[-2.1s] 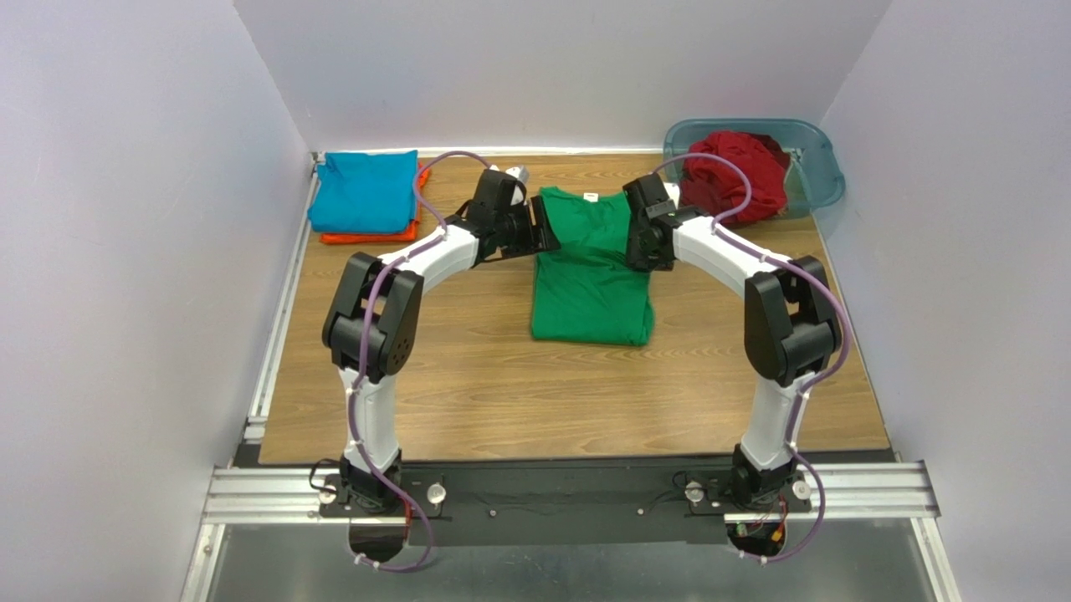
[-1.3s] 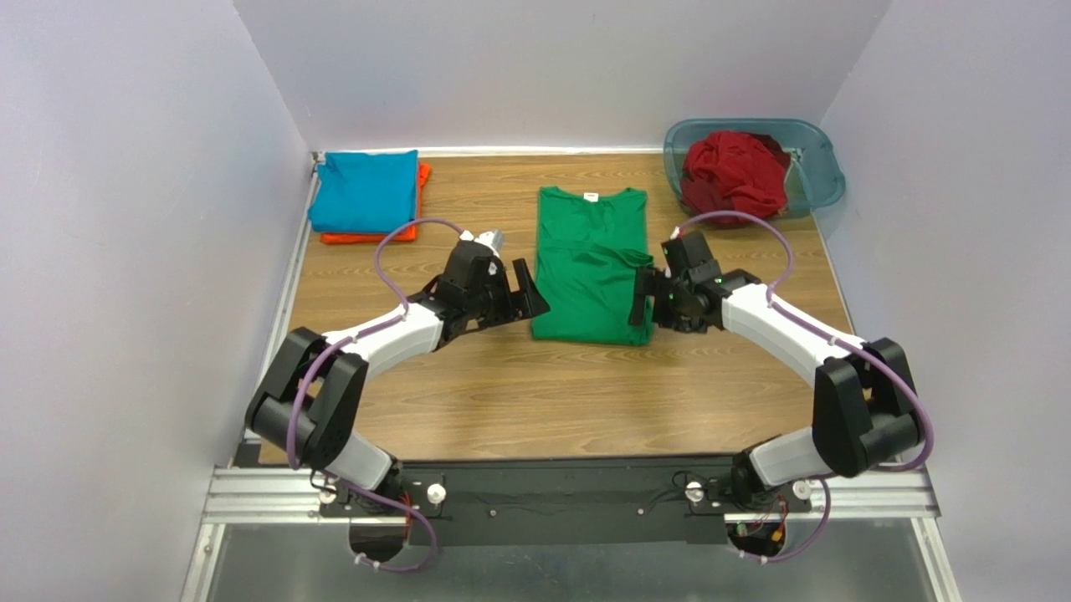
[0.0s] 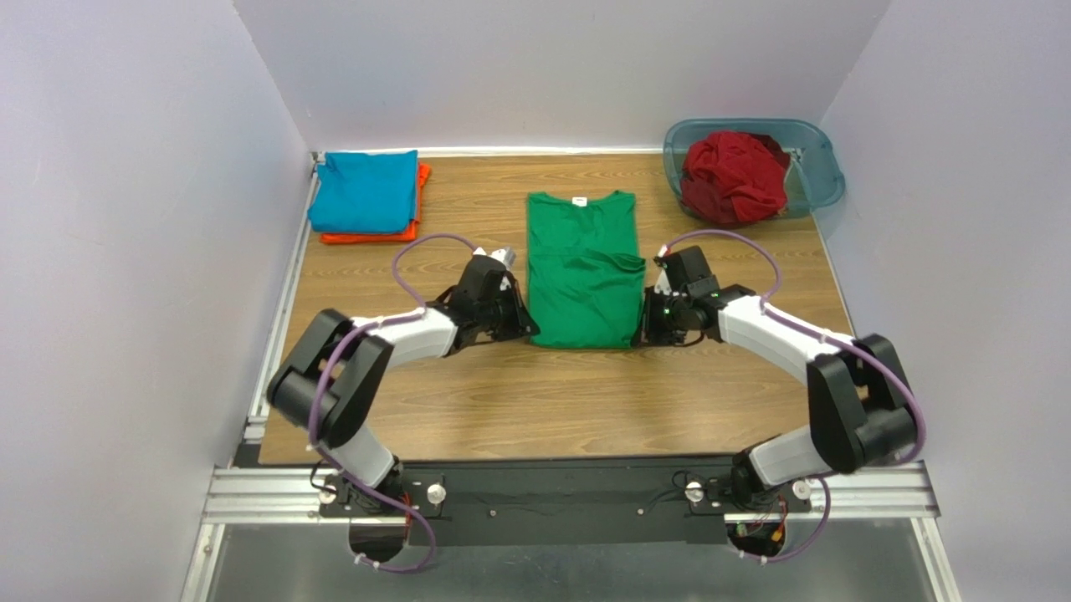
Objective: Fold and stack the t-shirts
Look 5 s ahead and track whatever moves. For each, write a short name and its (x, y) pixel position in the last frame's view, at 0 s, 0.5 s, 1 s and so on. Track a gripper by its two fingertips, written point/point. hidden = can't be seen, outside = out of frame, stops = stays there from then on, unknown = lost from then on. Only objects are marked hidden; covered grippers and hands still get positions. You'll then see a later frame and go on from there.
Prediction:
green t-shirt: (584, 273) (569, 294) (553, 308) (545, 309) (536, 306) (531, 299) (527, 291) (532, 289) stops
left gripper: (539, 333)/(530, 326) (524, 328)/(519, 323) (506, 312)/(503, 307) (494, 306)/(490, 301) (480, 296)/(478, 291) (476, 278)/(474, 273) (478, 257)/(475, 252) (489, 246)/(476, 229) (500, 228)/(466, 185) (523, 228)/(488, 185) (534, 221)/(504, 176)
right gripper: (634, 344)/(639, 334) (633, 339)/(636, 333) (628, 312)/(631, 307) (609, 296)/(612, 291) (596, 277)/(600, 272) (590, 265)/(593, 260) (584, 255)/(588, 249) (585, 253)/(593, 229) (571, 243)/(591, 183) (549, 258)/(570, 195) (544, 258)/(562, 198)

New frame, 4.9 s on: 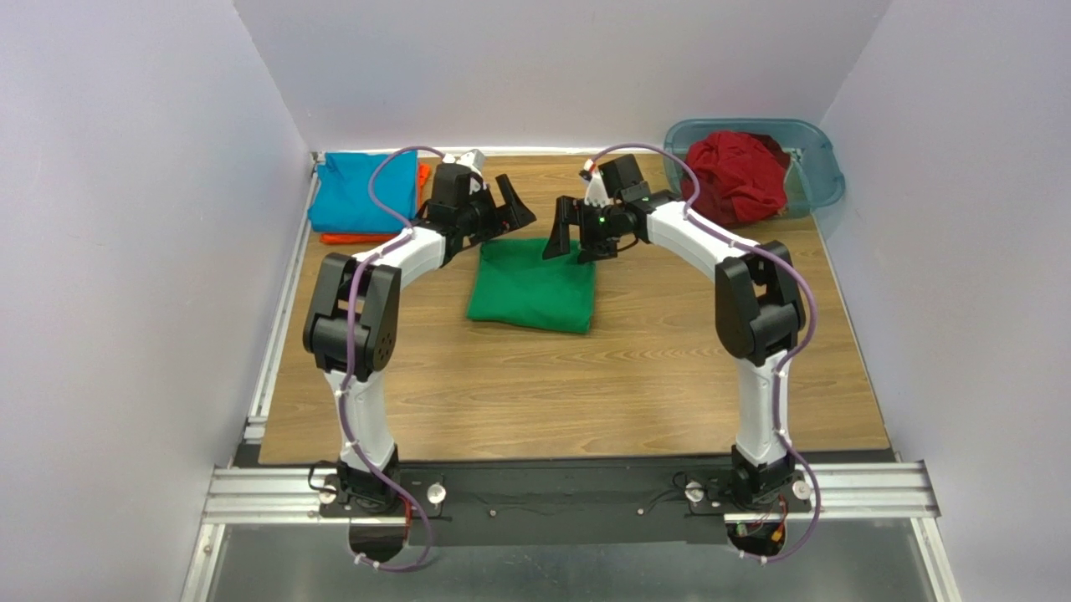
left gripper: (534, 219)/(504, 174) (534, 229)/(507, 184) (522, 207)/(495, 162) (539, 266)/(507, 221) (537, 292)/(503, 249) (521, 282)/(484, 242) (490, 255)/(455, 219) (495, 282)/(480, 232) (500, 289)/(491, 245) (509, 285)/(502, 274) (502, 270)/(495, 265)
right gripper: (544, 258)/(562, 197) (547, 259)/(562, 202) (552, 252)/(569, 192) (539, 299)/(554, 237) (549, 320)/(560, 261) (574, 314)/(588, 254) (622, 291)/(644, 231) (633, 306)/(648, 247) stops

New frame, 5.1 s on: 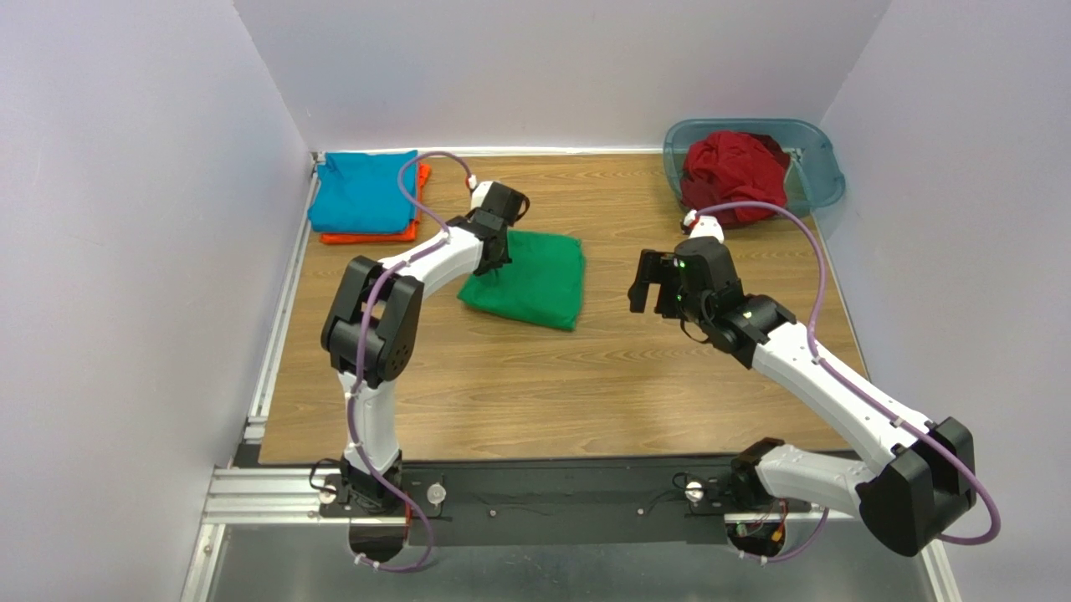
green t-shirt: (524, 278) (462, 222) (401, 176) (391, 156) (376, 160) (364, 168) (361, 174) (358, 184) stops
left gripper: (500, 268)/(494, 263) (428, 176)/(425, 164) (397, 131)/(397, 118) (383, 119)/(386, 106) (357, 123)/(361, 110) (338, 134)/(342, 122) (336, 131)/(329, 117) (373, 95)/(301, 77) (390, 78)/(312, 81) (437, 164)/(383, 152) (455, 255)/(417, 234)
right gripper: (633, 311)/(644, 251) (634, 309)/(646, 249) (634, 310)/(645, 251) (632, 313)/(640, 255) (632, 316)/(638, 258) (634, 316)/(640, 257) (637, 314)/(643, 256) (641, 314)/(650, 254) (643, 312)/(654, 252) (648, 314)/(661, 254) (657, 324)/(675, 266)

